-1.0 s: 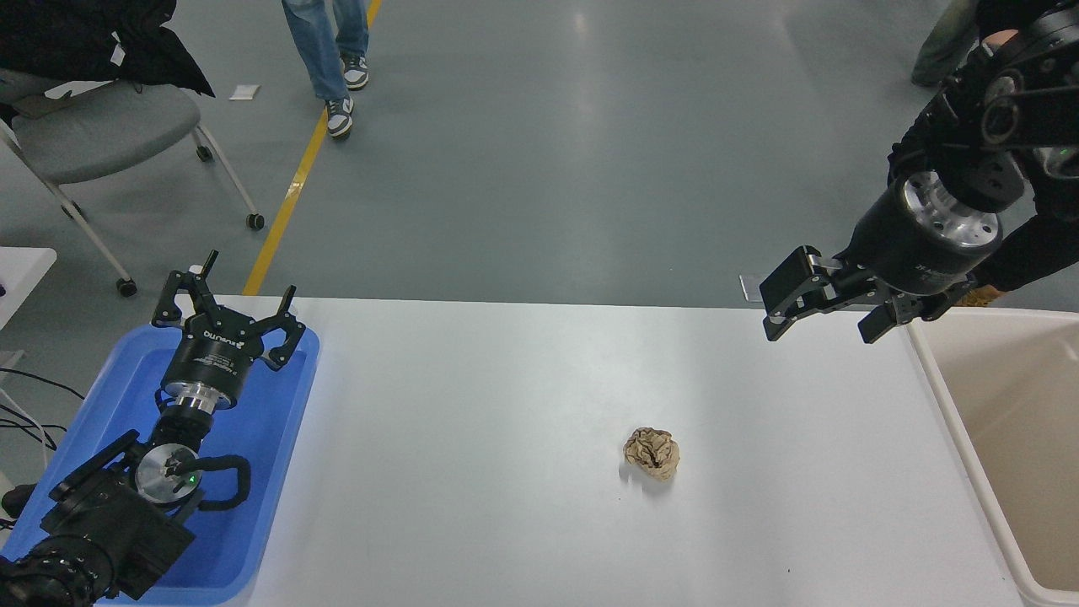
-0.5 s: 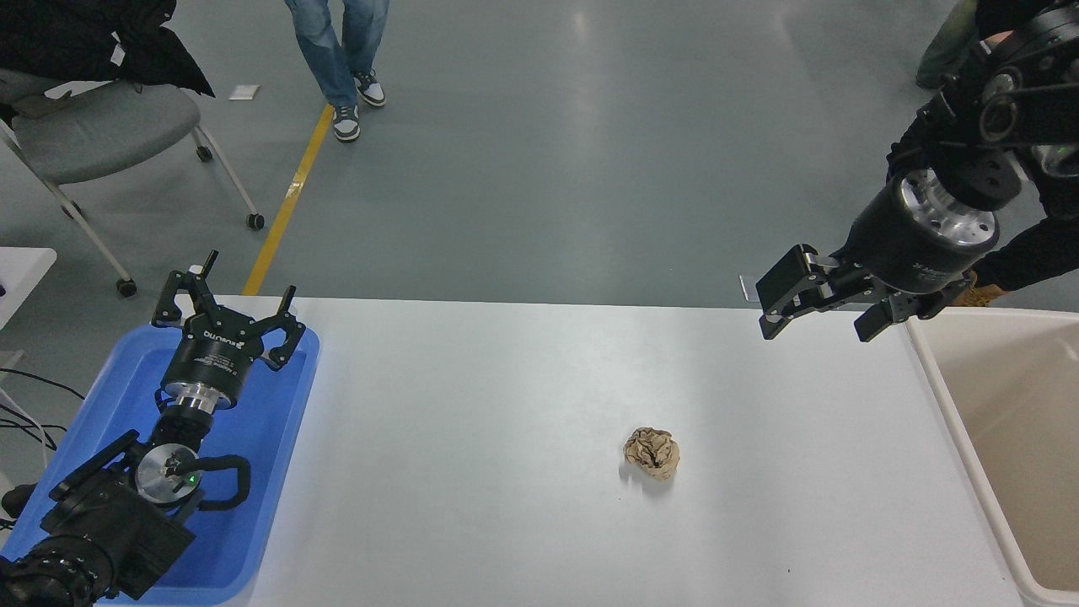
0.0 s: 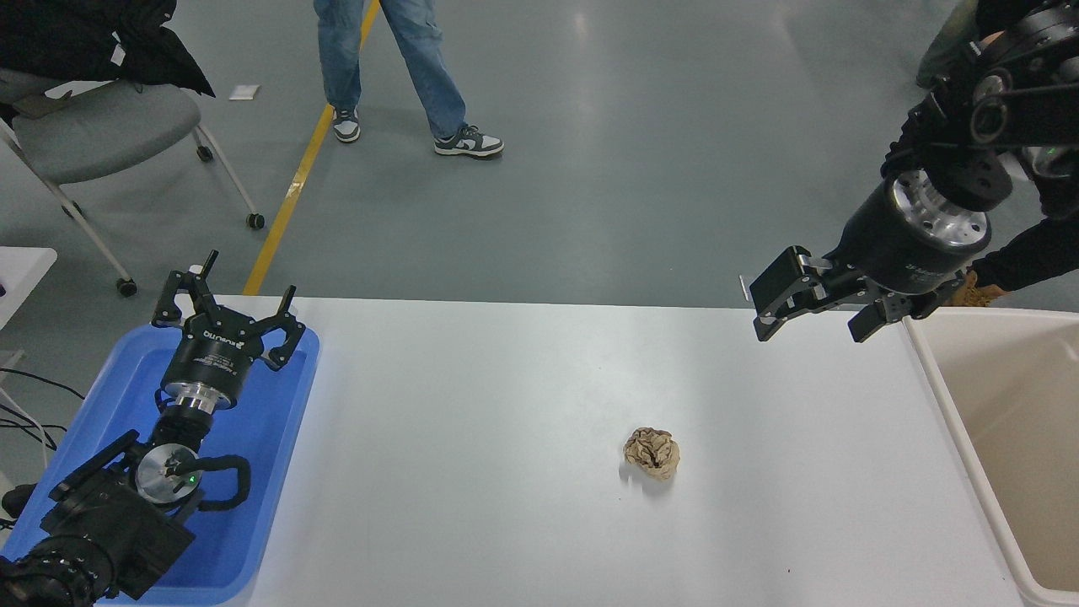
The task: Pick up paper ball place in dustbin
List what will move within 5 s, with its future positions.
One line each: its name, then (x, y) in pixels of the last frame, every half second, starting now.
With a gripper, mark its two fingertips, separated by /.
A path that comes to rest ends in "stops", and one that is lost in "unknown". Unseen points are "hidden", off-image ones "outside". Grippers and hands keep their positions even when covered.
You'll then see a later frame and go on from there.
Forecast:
crumpled brown paper ball: (652, 454) (652, 454) (652, 454) (652, 454) (652, 454) (652, 454) (652, 454) (652, 454) (658, 448) (671, 435) (726, 372)
robot's right gripper: (766, 332)/(853, 333) (763, 334)/(851, 334) (765, 327)/(852, 329) (762, 328)/(849, 330) (758, 337)/(844, 339) (672, 351)/(746, 348) (630, 408)/(695, 404) (636, 436)/(697, 437) (654, 458)/(688, 460) (677, 448)/(677, 448) (737, 373)/(737, 373)

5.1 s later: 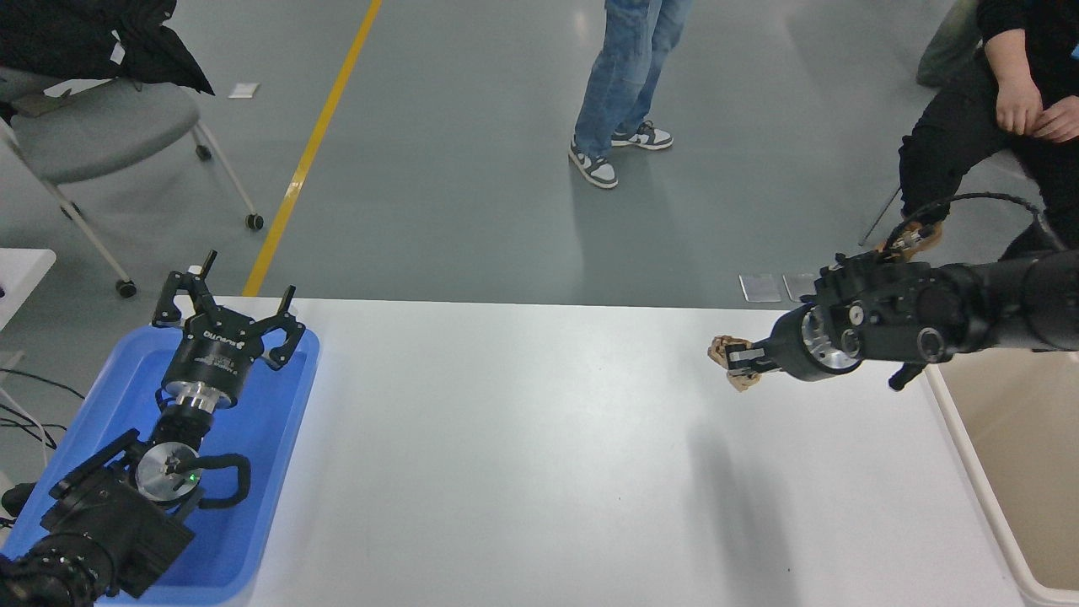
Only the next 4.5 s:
crumpled brown paper ball: (735, 361) (822, 251) (835, 240) (947, 220) (1067, 204) hidden hidden (1074, 447) hidden hidden
robot's right gripper: (752, 356)/(752, 356) (828, 263)/(828, 263) (846, 242)/(846, 242) (945, 223)/(945, 223) outside outside outside (1057, 448)/outside (1009, 329)/(1056, 382) (891, 181)/(854, 241)

